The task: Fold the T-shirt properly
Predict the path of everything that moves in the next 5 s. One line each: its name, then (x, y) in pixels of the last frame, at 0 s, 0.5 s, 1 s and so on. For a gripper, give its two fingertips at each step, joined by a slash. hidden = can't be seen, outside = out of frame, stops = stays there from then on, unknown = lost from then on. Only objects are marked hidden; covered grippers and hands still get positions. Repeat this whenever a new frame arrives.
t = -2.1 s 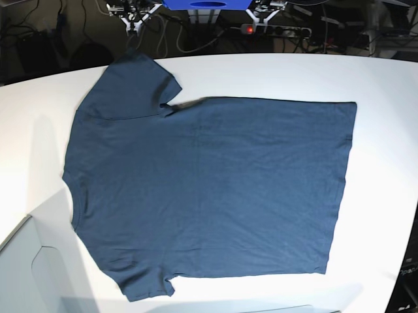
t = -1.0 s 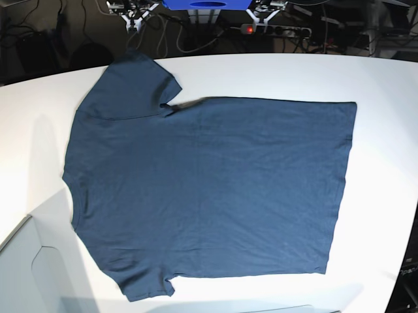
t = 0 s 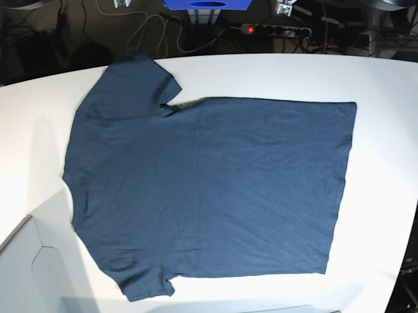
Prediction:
dark blue T-shirt: (200, 181) (200, 181) (200, 181) (200, 181) (200, 181) (200, 181) (200, 181) (200, 181) (201, 179) (201, 179) (205, 173)
robot's left gripper: outside (304, 16)/(304, 16) (328, 47)/(316, 46) (365, 86)/(352, 88) (372, 103)/(359, 107) (366, 104)/(354, 109) (358, 107)/(355, 108) (357, 105)/(356, 105) (357, 102)/(356, 102) (357, 101)/(356, 101) (366, 97)/(365, 97)
robot's right gripper: outside (107, 19)/(107, 19) (106, 55)/(94, 58) (115, 67)/(92, 72) (115, 68)/(91, 73) (114, 69)/(90, 74) (114, 70)/(90, 75) (112, 75)/(89, 79) (113, 79)/(91, 83) (101, 85)/(100, 85) (94, 88)/(93, 89)

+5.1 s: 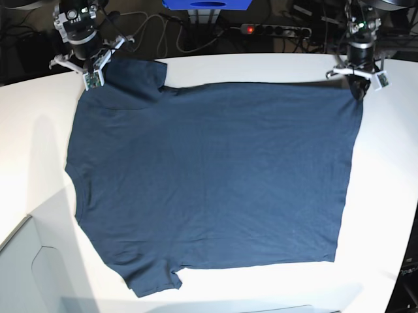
dark blue T-shirt: (206, 172) (209, 164) (210, 165) (210, 178) (211, 192) (213, 194) stops
robot's left gripper: (366, 93)/(365, 94) (366, 72)/(365, 72) (367, 77)/(366, 77) (374, 113)/(373, 113) (378, 140)/(377, 140) (376, 148)/(375, 148) (377, 157)/(377, 158) (378, 160)/(377, 160) (383, 158)/(369, 167) (384, 128)/(371, 138) (373, 134)/(360, 142)
robot's right gripper: (93, 84)/(92, 84) (93, 80)/(92, 80) (92, 94)/(91, 94) (91, 139)/(90, 139) (91, 168)/(90, 168) (95, 180)/(94, 181) (94, 190)/(93, 190) (95, 190)/(92, 190) (105, 190)/(86, 195) (105, 175)/(87, 180) (105, 174)/(87, 178)

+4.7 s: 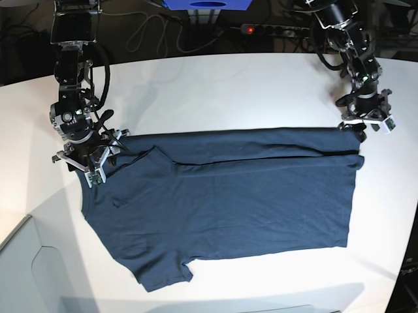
dark blue T-shirt: (214, 197) (214, 197) (214, 197) (214, 197) (214, 197) (213, 197) (210, 196) (211, 208) (211, 193) (210, 172) (205, 152)
robot's left gripper: (382, 129)/(369, 139) (372, 131)/(360, 139) (366, 135)/(365, 136) (365, 135)/(364, 136) (365, 135)/(365, 136) (366, 135)/(365, 136) (376, 142)/(375, 143) (383, 166)/(381, 167) (375, 143)/(373, 143) (365, 110)/(364, 111) (364, 89)/(363, 90)
robot's right gripper: (105, 172)/(87, 177) (100, 174)/(82, 179) (89, 176)/(71, 180) (77, 153)/(61, 158) (80, 154)/(64, 158) (79, 155)/(77, 155) (63, 162)/(61, 163) (61, 203)/(59, 204) (66, 159)/(65, 160) (70, 131)/(68, 132) (59, 113)/(57, 114)

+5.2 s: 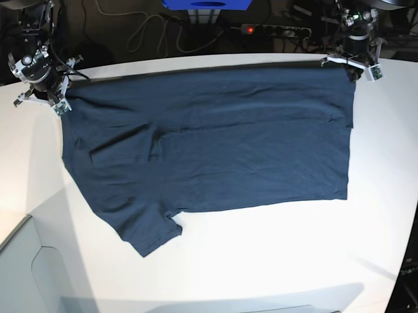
dark blue T-shirt: (202, 143) (201, 137) (200, 134) stops
robot's left gripper: (363, 80)/(362, 81) (360, 75)/(359, 75) (359, 68)/(357, 68) (361, 65)/(354, 67) (377, 75)/(359, 81) (405, 135)/(388, 146) (377, 179)/(361, 187) (362, 189)/(346, 196) (355, 191)/(349, 195) (352, 193)/(351, 193) (352, 191)/(352, 191)
robot's right gripper: (55, 105)/(53, 106) (59, 91)/(57, 92) (59, 87)/(57, 88) (66, 83)/(48, 94) (50, 105)/(31, 113) (50, 139)/(29, 146) (58, 148)/(38, 156) (61, 147)/(40, 155) (59, 165)/(38, 172) (84, 209)/(65, 214) (100, 206)/(83, 208)

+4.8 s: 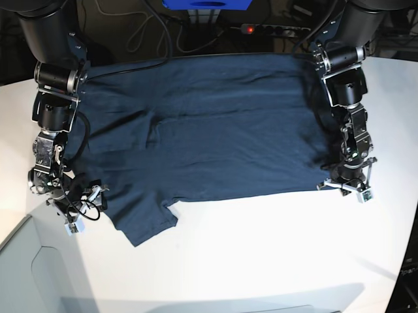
dark blue T-shirt: (201, 133) (201, 133) (201, 133) (201, 131) (202, 119) (203, 112) stops
robot's left gripper: (352, 191)/(351, 192) (352, 191)/(352, 191) (359, 199)/(358, 200) (360, 193)/(359, 193) (358, 166)/(357, 167) (379, 158)/(378, 159) (374, 141)/(373, 141) (372, 139)/(371, 140) (372, 139)/(371, 140) (372, 139)/(371, 140) (373, 144)/(372, 144)
robot's right gripper: (97, 211)/(80, 214) (93, 206)/(91, 206) (86, 209)/(85, 210) (84, 194)/(83, 194) (70, 178)/(69, 179) (73, 169)/(71, 170) (75, 162)/(74, 163) (83, 154)/(62, 163) (87, 161)/(65, 170) (78, 160)/(77, 160) (73, 177)/(73, 177)

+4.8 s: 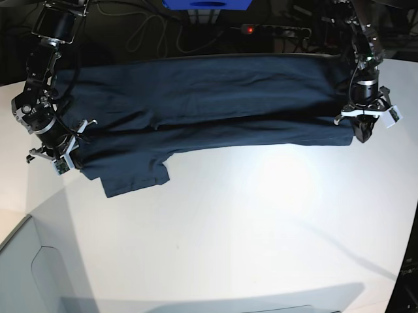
dark blue T-shirt: (201, 108) (202, 115) (204, 121) (205, 125) (203, 122) (201, 115) stops
robot's left gripper: (372, 139)/(371, 140) (380, 165)/(379, 165) (375, 167)/(374, 168) (367, 180)/(366, 181) (365, 175)/(364, 175) (369, 156)/(368, 156) (369, 155)/(368, 156) (369, 156)/(368, 156) (369, 156)/(368, 156) (370, 159)/(370, 159) (368, 148)/(367, 149)
robot's right gripper: (75, 172)/(74, 172) (71, 202)/(70, 202) (74, 213)/(74, 214) (75, 192)/(74, 192) (74, 172)/(73, 173) (66, 153)/(66, 153) (84, 160)/(63, 169) (93, 164)/(73, 172) (79, 167)/(78, 168) (76, 166)/(75, 167) (69, 154)/(68, 155)

